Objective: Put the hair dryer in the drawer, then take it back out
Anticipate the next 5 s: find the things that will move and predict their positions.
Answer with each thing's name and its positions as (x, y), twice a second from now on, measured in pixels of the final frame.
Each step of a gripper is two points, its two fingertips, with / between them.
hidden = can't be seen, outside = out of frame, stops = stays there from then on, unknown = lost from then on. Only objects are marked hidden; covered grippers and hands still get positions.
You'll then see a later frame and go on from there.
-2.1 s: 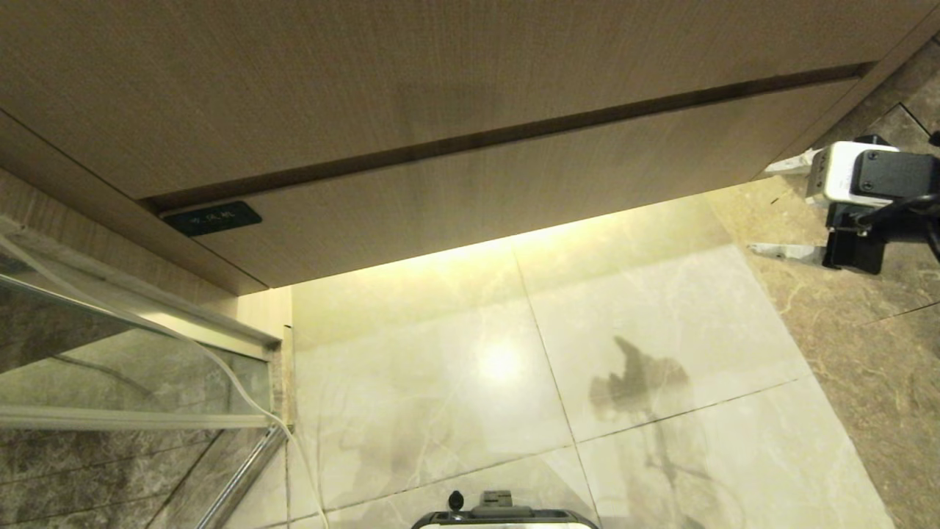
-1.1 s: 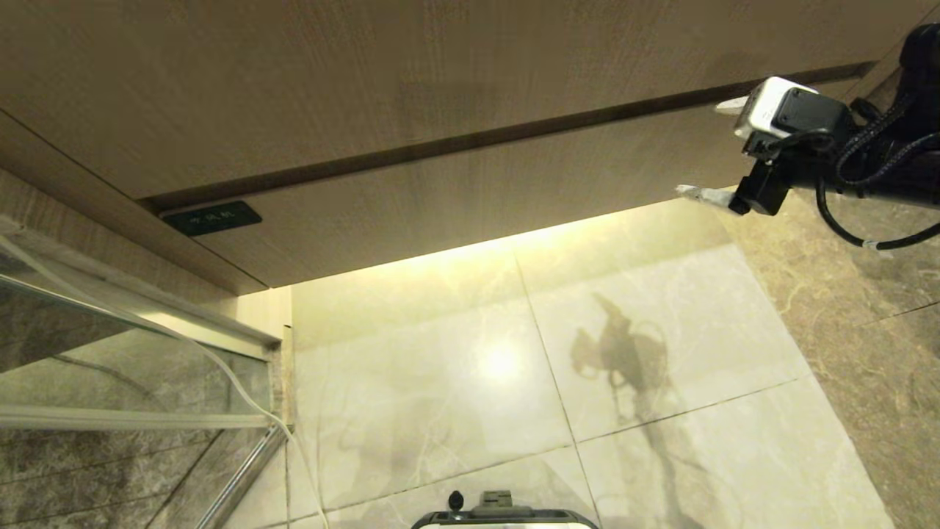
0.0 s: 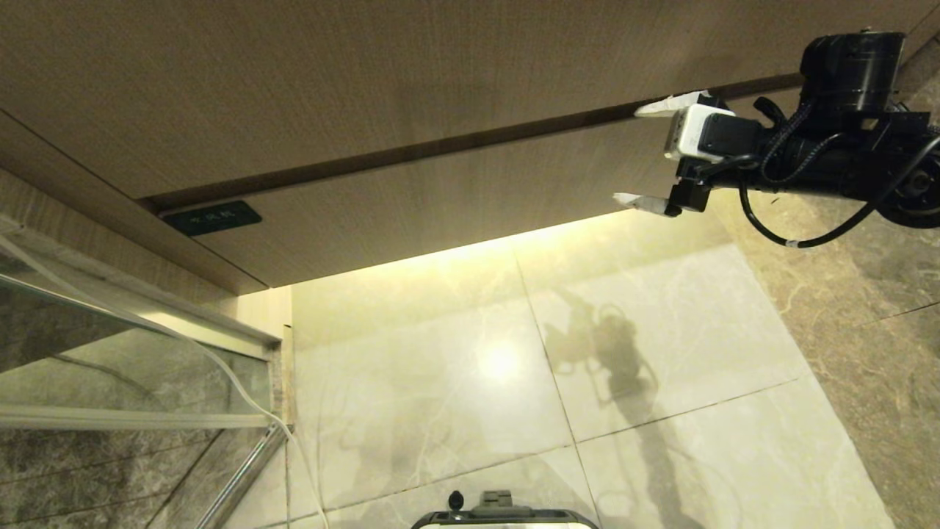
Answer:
wooden drawer: (520, 176) (520, 176) (520, 176) (520, 177) (520, 184) (522, 201) (523, 224) (526, 247) (529, 267) (532, 277) (535, 292)
white hair dryer: hidden hidden hidden hidden hidden hidden hidden hidden (699, 179) (703, 186) (711, 198)
robot's right gripper: (610, 199)/(632, 112) (596, 194)/(617, 113) (590, 192)/(610, 116) (586, 199)/(604, 127) (596, 228)/(607, 160) (605, 239)/(616, 172) (624, 271)/(631, 202) (665, 309)/(678, 240) (764, 412)/(777, 327) (848, 453)/(869, 369) (887, 305)/(894, 295)

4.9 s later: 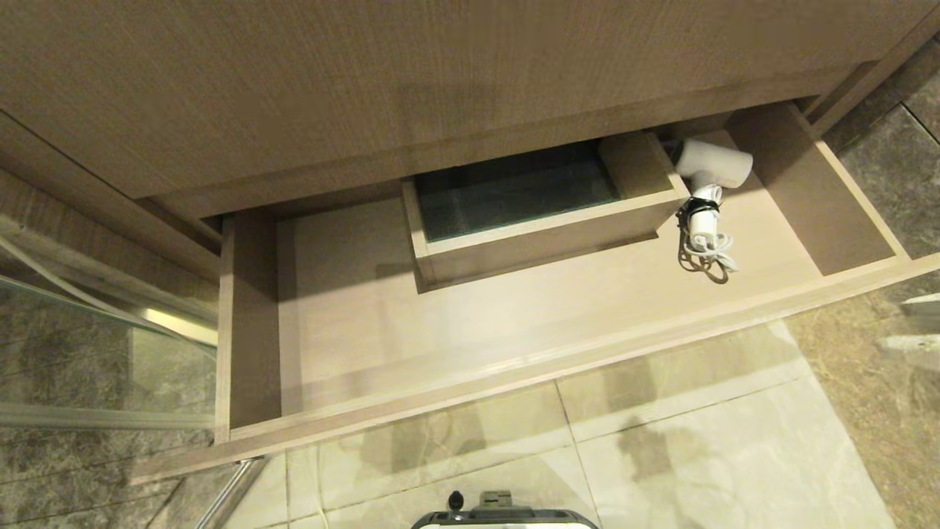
white hair dryer: (709, 195) (715, 206) (717, 209) (717, 209) (717, 209) (717, 209) (717, 209) (719, 209) (723, 206) (741, 196) (774, 187)
robot's right gripper: (868, 346)/(891, 309) (875, 218)/(877, 217) (816, 213)/(818, 213) (761, 181)/(763, 182) (714, 193)/(748, 200) (694, 192)/(741, 202) (681, 209)/(731, 219) (682, 218)/(722, 224) (693, 215)/(719, 218) (705, 204)/(732, 206) (731, 205)/(762, 205)

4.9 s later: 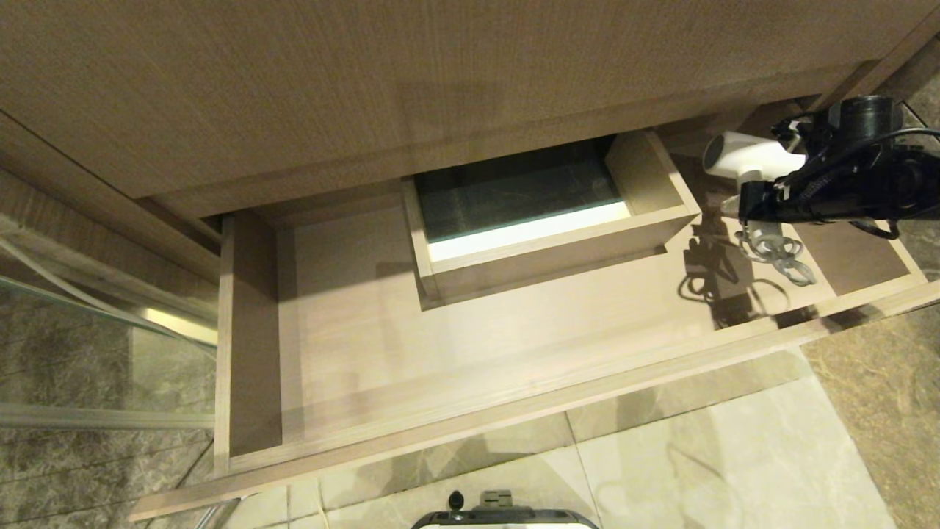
wooden drawer: (539, 304) (539, 304) (539, 304) (539, 304) (539, 304) (539, 304) (489, 305) (432, 306) (445, 305) (533, 304) (648, 303)
white hair dryer: (761, 190) (811, 181) (883, 178) hidden hidden hidden hidden hidden hidden hidden hidden
robot's right gripper: (723, 205)/(753, 207) (761, 200)/(796, 197) (843, 213)/(891, 204) outside outside outside outside outside outside outside outside

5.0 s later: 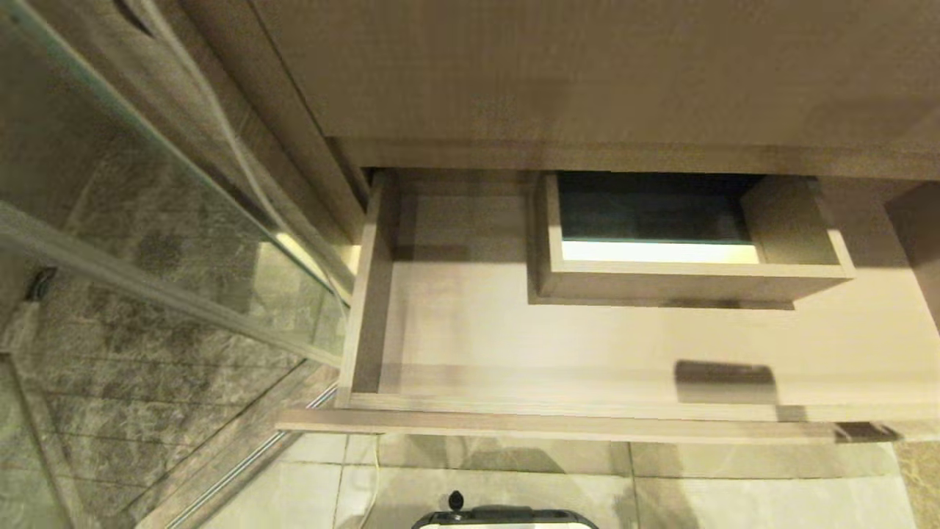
wooden drawer: (648, 303) (707, 323) (710, 325) (706, 329) (698, 337) (690, 348) (680, 358) (672, 368) (671, 384) (672, 402) (679, 432)

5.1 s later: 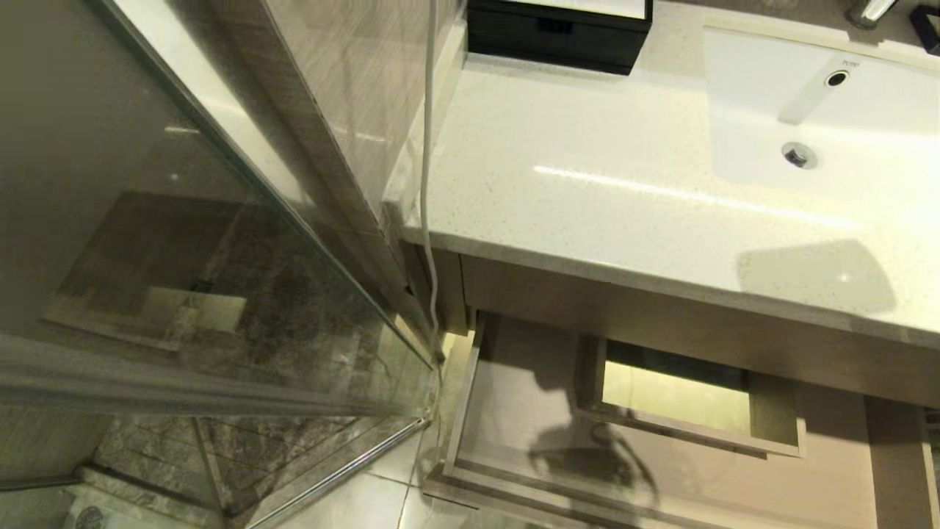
wooden drawer: (680, 436) (684, 450) (684, 450) (684, 450) (684, 450) (684, 450) (684, 450) (684, 450) (684, 446) (677, 421) (668, 386)
white hair dryer: hidden hidden (849, 79) (717, 106) (654, 147) (629, 174) (629, 174) (629, 175) (630, 168) (614, 130) (598, 83)
robot's right gripper: outside outside (815, 139)/(833, 105) (688, 154)/(697, 122) (644, 191)/(652, 163) (637, 202)/(650, 157) (695, 203)/(713, 147) (843, 163)/(854, 145) outside outside outside

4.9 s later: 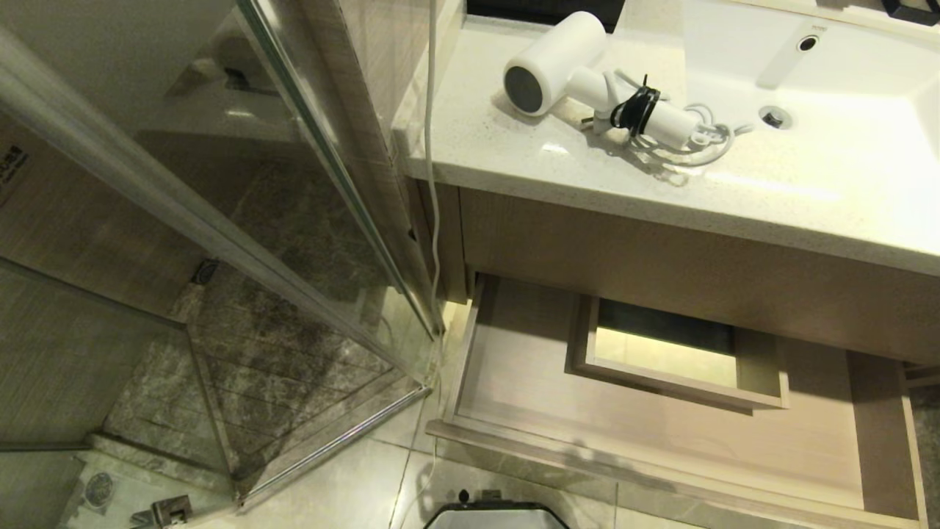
wooden drawer: (670, 395) (661, 362) (655, 328) (655, 308) (664, 299) (674, 295) (688, 300) (700, 312) (706, 323) stops
white hair dryer: (601, 96) (591, 49) (583, 15) (576, 1) hidden hidden hidden hidden hidden hidden hidden

